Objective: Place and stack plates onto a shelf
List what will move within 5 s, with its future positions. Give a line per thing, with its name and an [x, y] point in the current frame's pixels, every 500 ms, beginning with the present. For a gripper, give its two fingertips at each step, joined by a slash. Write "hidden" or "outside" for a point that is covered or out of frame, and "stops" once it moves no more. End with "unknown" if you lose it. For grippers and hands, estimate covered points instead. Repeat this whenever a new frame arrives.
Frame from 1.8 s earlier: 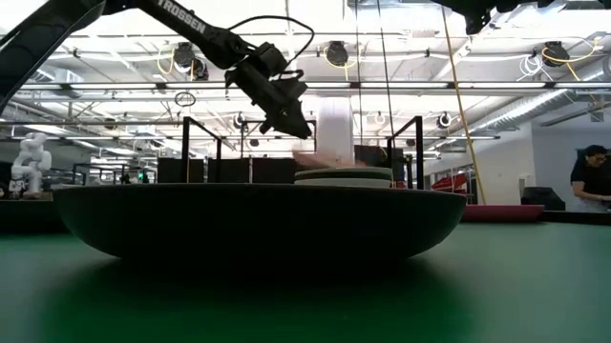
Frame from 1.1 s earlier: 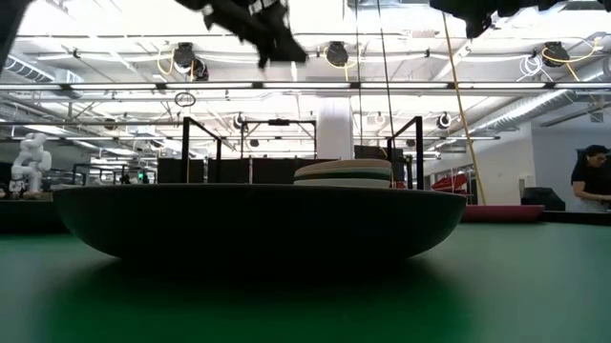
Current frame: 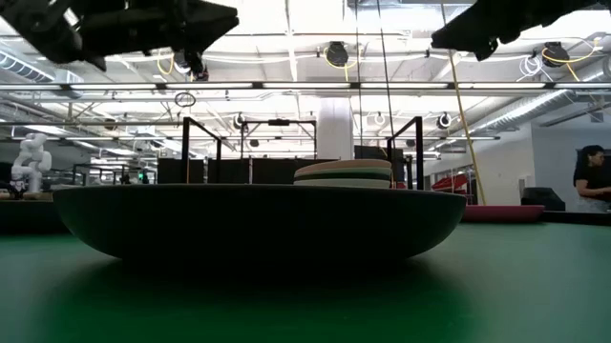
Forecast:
grey-green plate: hidden hidden hidden hidden hidden [571, 135] [380, 49] [273, 83] [256, 137] [250, 149] [249, 158]
robot's left gripper: [238, 19]/[236, 12] [237, 37]/[236, 31] [237, 37]/[236, 31] [237, 38]/[236, 32] [237, 38]/[236, 32] [237, 39]/[236, 33] [235, 33]/[234, 27] [203, 5]/outside stops
robot's right gripper: [434, 36]/[431, 43] [453, 101]/[452, 103] [550, 145]/[540, 154] outside outside [586, 179]/[586, 180] [360, 63]/[360, 63] [299, 86]/[299, 86] [286, 134]/[286, 134] [282, 145]/[282, 145] [281, 160]/[281, 160]

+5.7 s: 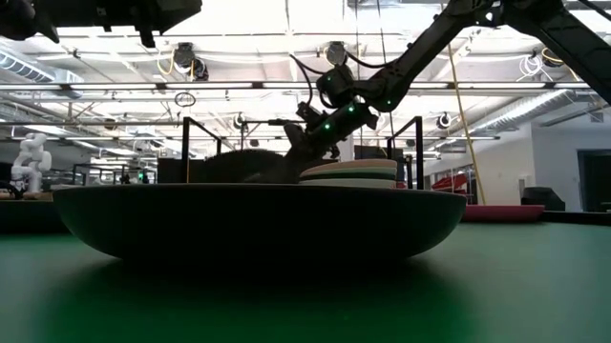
grey-green plate: [246, 171] [246, 186] [246, 186] [243, 184] [250, 182] [256, 185] stops
robot's left gripper: [201, 6]/[201, 1] [203, 14]/[203, 9] [203, 13]/[203, 8] [202, 15]/[203, 10] [202, 15]/[203, 10] [202, 15]/[203, 10] [203, 18]/[204, 13] [204, 16]/[204, 11] [212, 23]/[212, 17] [212, 24]/[213, 19] [213, 31]/[214, 26]
robot's right gripper: [283, 163]/[287, 164] [278, 125]/[281, 125] [274, 160]/[276, 160] [268, 180]/[270, 179] [284, 188]/[286, 186] [271, 161]/[273, 160] [321, 79]/[323, 79] [422, 101]/[422, 102] [469, 179]/[469, 178] [476, 207]/[477, 201] [472, 214]/[472, 207]

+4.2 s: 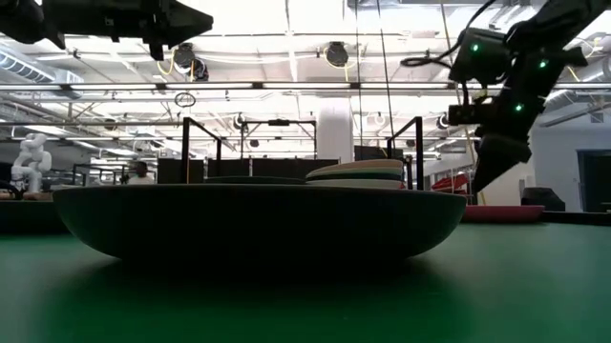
dark green plate: [43, 216] [43, 216] [43, 216] [43, 216] [43, 216] [43, 216] [46, 215] [125, 162] [246, 99] [255, 146] [256, 168]
robot's left gripper: [212, 24]/[213, 19] [212, 24]/[213, 19] [212, 60]/[213, 55] [179, 141]/[178, 138] [114, 183]/[109, 180] [102, 198]/[98, 196] [80, 224]/[76, 225] [110, 162]/[109, 162] [244, 88]/[244, 88] [252, 146]/[251, 147] [248, 165]/[247, 166]
robot's right gripper: [472, 190]/[472, 187] [473, 213]/[473, 206] [472, 214]/[472, 207] [472, 214]/[472, 207] [472, 214]/[472, 207] [471, 214]/[471, 207] [470, 214]/[470, 207] [468, 210]/[468, 204] [450, 166]/[453, 164] [433, 121]/[437, 123] [434, 114]/[438, 117]

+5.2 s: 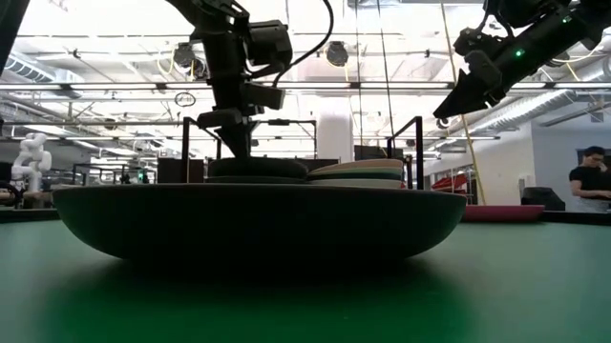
dark pink plate: [495, 213] [495, 213] [495, 213] [495, 213] [495, 213] [491, 207] [473, 173] [417, 120] [330, 90] [273, 107] [255, 147]
robot's left gripper: [247, 165]/[246, 166] [244, 163]/[240, 167] [290, 63]/[290, 61] [282, 33]/[282, 28] [282, 20]/[281, 14] [282, 21]/[282, 14] [277, 13]/[277, 5] [237, 12]/[238, 5] [223, 13]/[223, 7] [210, 11]/[211, 4] [204, 12]/[205, 4]
robot's right gripper: [434, 114]/[438, 117] [435, 115]/[438, 117] [439, 132]/[443, 133] [458, 176]/[459, 176] [472, 205]/[476, 200] [482, 220]/[485, 215] [466, 192]/[467, 192] [411, 105]/[411, 105] [328, 88]/[328, 88] [272, 106]/[272, 106] [255, 149]/[255, 149]

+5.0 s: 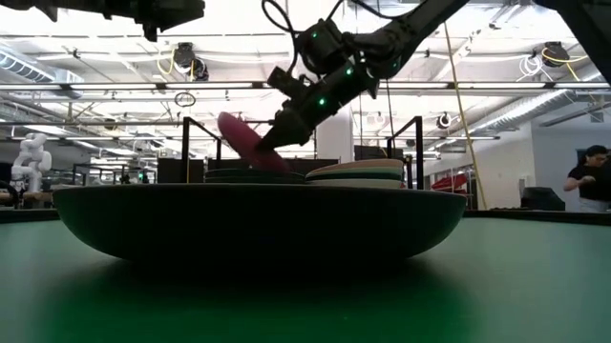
dark pink plate: [255, 147] [257, 160] [258, 171] [258, 171] [258, 171] [258, 171] hidden hidden [258, 171] stops
black plate: [260, 225] [260, 225] [260, 225] [260, 225] [260, 225] [260, 225] [257, 182] [183, 137] [263, 84] [271, 114] [260, 157]
robot's left gripper: [204, 12]/[205, 4] [204, 12]/[205, 4] [205, 16]/[205, 8] [220, 47]/[217, 38] [218, 149]/[211, 141] [213, 181]/[209, 163] [217, 222]/[214, 206] [214, 216]/[213, 215] [265, 90]/[265, 90] [248, 111]/[249, 111] [233, 143]/[236, 142]
robot's right gripper: [255, 149]/[255, 149] [259, 156]/[261, 155] [258, 140]/[262, 136] [314, 103]/[315, 102] [393, 58]/[395, 59] [398, 49]/[399, 51] [398, 50]/[399, 51] [399, 53]/[399, 54] [398, 50]/[398, 50] [396, 44]/[397, 45] [396, 43]/[397, 45]

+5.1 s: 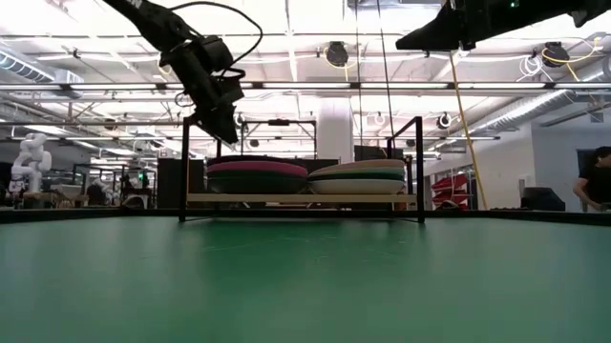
robot's left gripper: [233, 142]/[237, 141] [240, 65]/[243, 61] outside outside [149, 14]/[146, 8] [159, 52]/[156, 46] [163, 83]/[161, 79] [161, 92]/[161, 92] stops
robot's right gripper: [396, 44]/[397, 45] [412, 35]/[411, 37] outside/[449, 1] outside [486, 11]/[479, 21] [476, 56]/[469, 65] [475, 74]/[474, 74] stops

